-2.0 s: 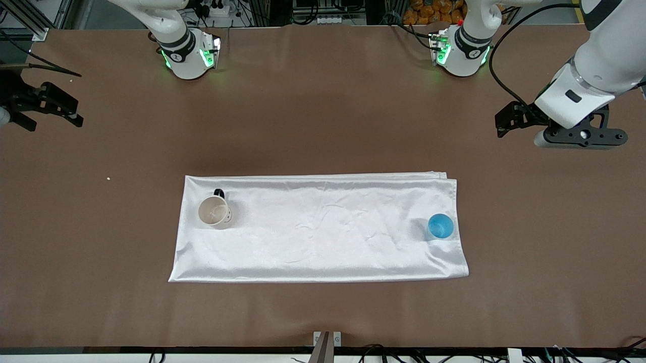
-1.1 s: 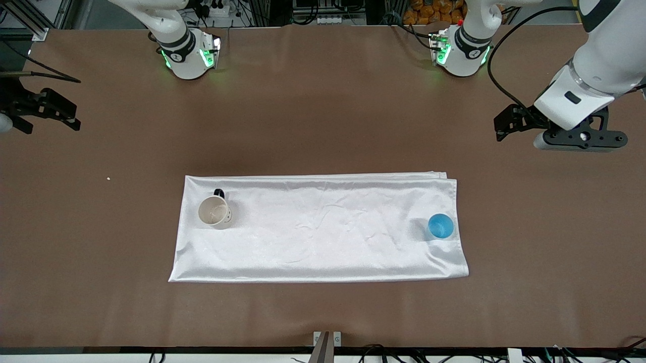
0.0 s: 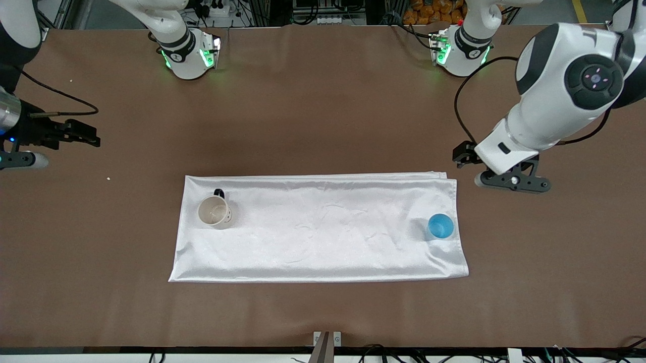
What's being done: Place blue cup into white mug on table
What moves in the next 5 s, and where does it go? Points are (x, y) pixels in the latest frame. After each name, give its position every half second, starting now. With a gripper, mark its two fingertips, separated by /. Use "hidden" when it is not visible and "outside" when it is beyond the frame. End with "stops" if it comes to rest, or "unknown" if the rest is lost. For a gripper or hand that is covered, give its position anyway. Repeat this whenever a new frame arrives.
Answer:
white mug with black handle: (214, 211) (214, 211) (214, 211) (214, 211) (214, 211) (215, 212) (216, 214) (216, 219) (220, 218) (251, 203) (283, 173)
blue cup: (440, 226) (440, 226) (440, 226) (440, 226) (440, 226) (440, 226) (439, 227) (439, 227) (441, 228) (442, 228) (452, 210)
robot's left gripper: (459, 166)/(497, 170) (443, 185)/(478, 191) (433, 199)/(467, 206) (421, 210)/(452, 218) (412, 218)/(442, 227) (411, 222)/(440, 231) (410, 220)/(438, 229) (414, 222)/(431, 228) (424, 227)/(425, 227) (424, 227)/(425, 227) (436, 217)/(438, 218)
robot's right gripper: (60, 145)/(98, 143) (84, 156)/(119, 152) (129, 169)/(159, 165) (178, 174)/(206, 174) (200, 186)/(225, 187) (204, 194)/(230, 195) (210, 202)/(235, 203) (216, 205)/(227, 205) (224, 204)/(226, 204) (256, 189)/(258, 189) (296, 155)/(299, 155)

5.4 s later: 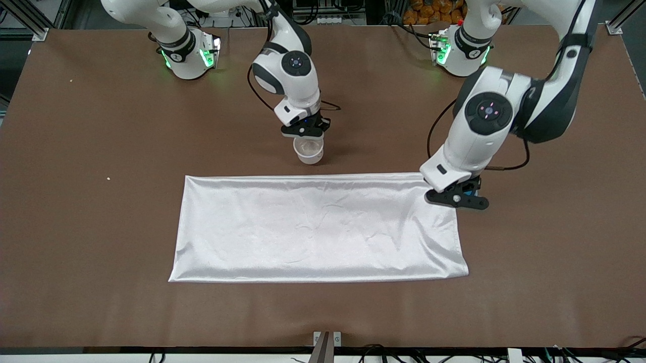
white mug with black handle: (309, 148) (320, 132) (324, 126) stops
blue cup: (460, 195) (470, 154) (484, 128) (484, 129) (483, 129) (477, 125) (442, 111) (386, 99) (351, 98) (333, 104) (326, 111)
robot's left gripper: (443, 192)/(445, 192) (456, 148)/(457, 148) (470, 122)/(472, 123) (470, 124)/(472, 124) (470, 125)/(472, 125) (463, 120)/(465, 120) (428, 102)/(429, 103) (369, 89)/(371, 89) (337, 90)/(339, 91) (320, 99)/(321, 99) (312, 107)/(313, 108)
robot's right gripper: (311, 135)/(313, 135) (323, 119)/(325, 120) (328, 114)/(330, 114) (325, 114)/(333, 116) (320, 110)/(344, 116) (309, 109)/(334, 116) (256, 156)/(284, 162) (181, 186)/(209, 190) (163, 185)/(190, 187) (159, 160)/(187, 162) (141, 153)/(172, 156)

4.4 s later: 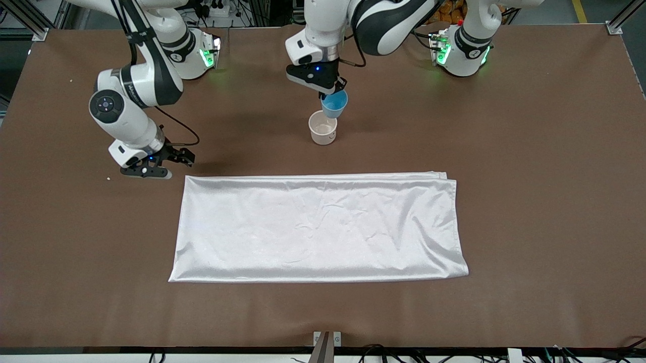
blue cup: (334, 103) (327, 110) (323, 114) (324, 116) (321, 124) stops
robot's left gripper: (321, 96)/(322, 97) (313, 108)/(314, 108) (310, 104)/(311, 105) (313, 108)/(314, 108) (308, 108)/(320, 114) (306, 113)/(332, 125) (333, 104)/(367, 110) (376, 120)/(415, 118) (446, 136)/(487, 132) (477, 144)/(517, 139) (496, 148)/(537, 144)
robot's right gripper: (161, 163)/(188, 165) (147, 155)/(176, 157) (111, 131)/(147, 136) (92, 118)/(132, 120) (79, 122)/(120, 123) (76, 125)/(114, 124) (83, 126)/(120, 124) (89, 131)/(127, 129) (89, 135)/(126, 133) (81, 136)/(119, 134) (74, 136)/(113, 133)

